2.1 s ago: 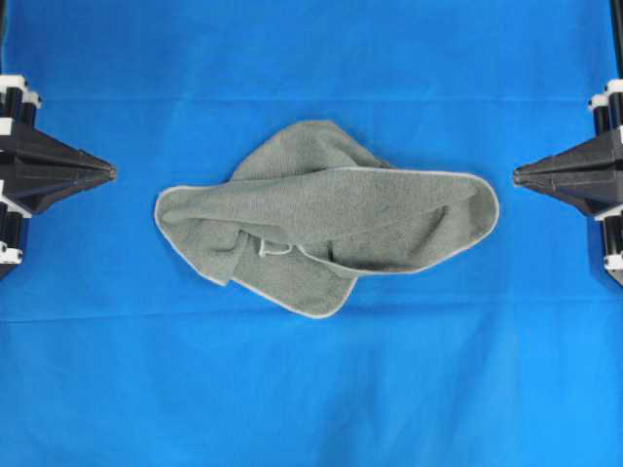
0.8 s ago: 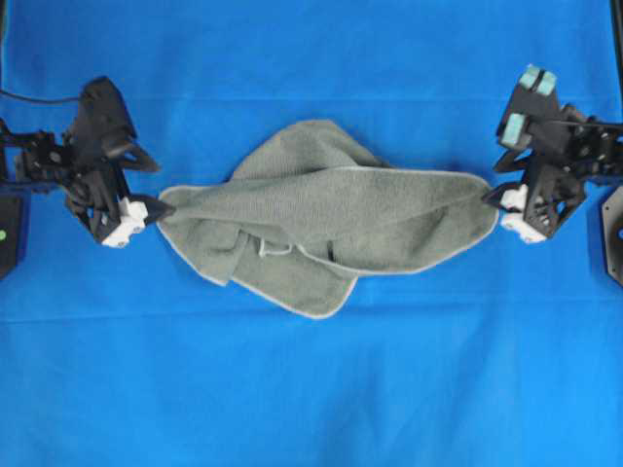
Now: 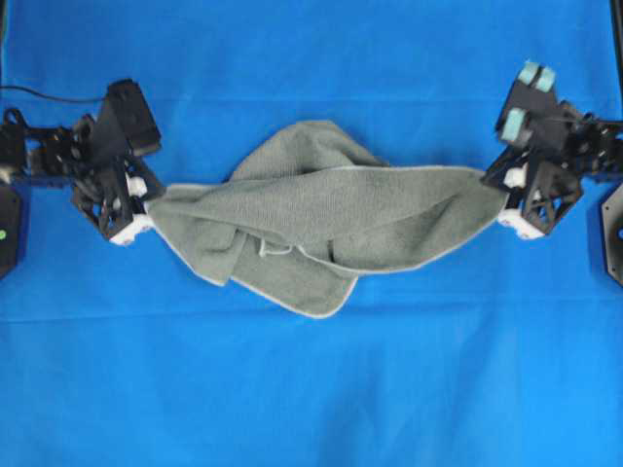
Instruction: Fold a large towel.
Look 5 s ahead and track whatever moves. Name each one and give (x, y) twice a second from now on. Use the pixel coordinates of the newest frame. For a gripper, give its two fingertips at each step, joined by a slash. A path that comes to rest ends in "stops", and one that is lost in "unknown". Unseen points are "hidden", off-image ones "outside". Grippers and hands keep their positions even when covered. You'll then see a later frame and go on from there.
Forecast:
grey towel: (325, 215) (331, 201) (339, 143) (335, 64) (323, 29) (321, 38) (333, 76) (345, 115) (352, 148) (351, 172) (351, 189)
robot's left gripper: (162, 191)/(165, 197) (137, 140)/(140, 147) (147, 49)/(150, 59) outside outside outside outside outside outside (177, 124)/(179, 132) (172, 243)/(173, 251)
robot's right gripper: (478, 188)/(484, 173) (522, 149)/(526, 130) (542, 40)/(553, 16) outside outside outside outside outside outside (537, 110)/(548, 95) (513, 233)/(519, 218)

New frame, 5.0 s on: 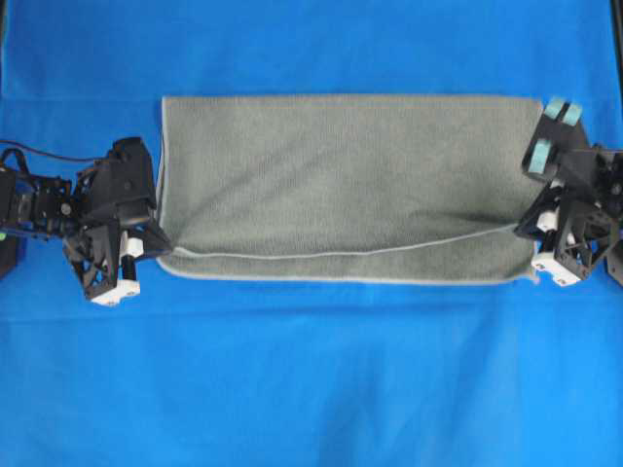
grey towel: (351, 190) (351, 192) (351, 192) (351, 192) (351, 192) (351, 191) (345, 171) (345, 160) (356, 163) (383, 170) (432, 181)
robot's left gripper: (172, 245)/(173, 253) (169, 255)/(169, 263) (173, 200)/(175, 254) (183, 88)/(197, 137) (193, 85)/(207, 124) (188, 110)/(191, 118) (172, 93)/(175, 102) (172, 143)/(173, 153) (276, 287)/(273, 299) (369, 331)/(365, 343) (505, 376)/(502, 388)
robot's right gripper: (512, 237)/(518, 222) (508, 282)/(523, 240) (502, 252)/(517, 197) (505, 129)/(540, 84) (492, 133)/(525, 92) (496, 123)/(507, 108) (515, 93)/(528, 76) (527, 79)/(540, 60) outside outside outside

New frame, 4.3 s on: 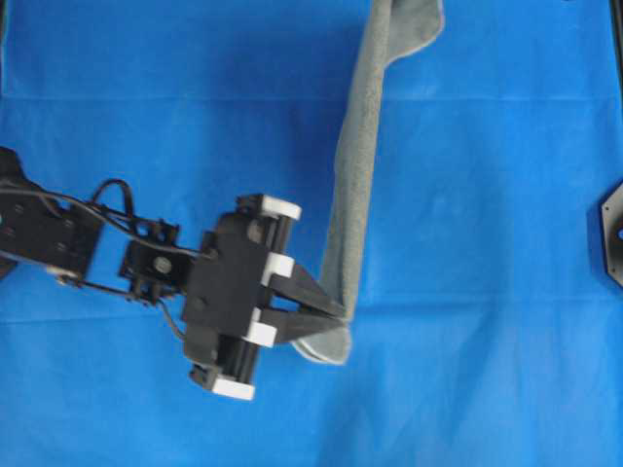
grey towel: (363, 165) (413, 177) (462, 188) (453, 197) (409, 204) (366, 210) (361, 211) (356, 212) (351, 213) stops
robot's left gripper: (341, 324)/(337, 336) (450, 353)/(447, 365) (541, 404)/(539, 416) (392, 389)/(392, 399) (325, 394)/(325, 403) (291, 374)/(294, 437) (272, 271)/(277, 332) (271, 105)/(281, 168) (265, 10)/(292, 56) (281, 16)/(307, 51) (292, 34)/(297, 40)
robot's right gripper: outside outside outside outside (323, 12)/outside (317, 27)/outside (364, 29)/outside (446, 71)/(476, 10) (437, 55)/(472, 10) (404, 56)/(436, 18) (410, 44)/(420, 32)

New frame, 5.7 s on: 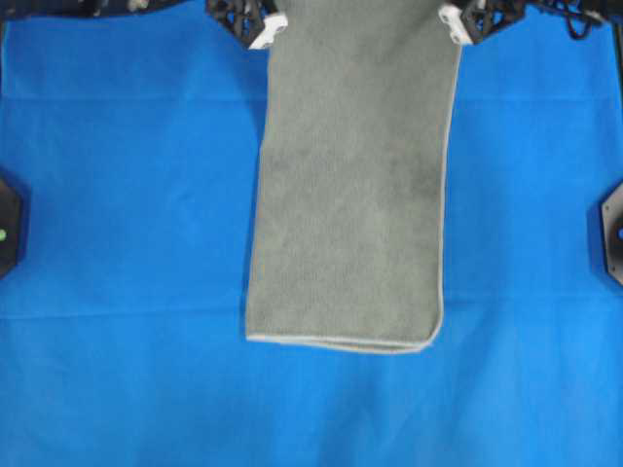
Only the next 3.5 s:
grey towel: (352, 167) (349, 218) (349, 248) (349, 252) stops
robot's left gripper: outside (260, 105)/(262, 115) (255, 254)/(254, 263) (263, 297)/(261, 306) (254, 290)/(244, 347) (224, 287)/(206, 347) (114, 190)/(97, 256) (73, 173)/(63, 231)
robot's right gripper: outside (456, 102)/(465, 82) (436, 234)/(439, 216) (429, 275)/(432, 257) (419, 328)/(421, 271) (440, 337)/(436, 266) (550, 222)/(552, 143) (557, 186)/(569, 123)

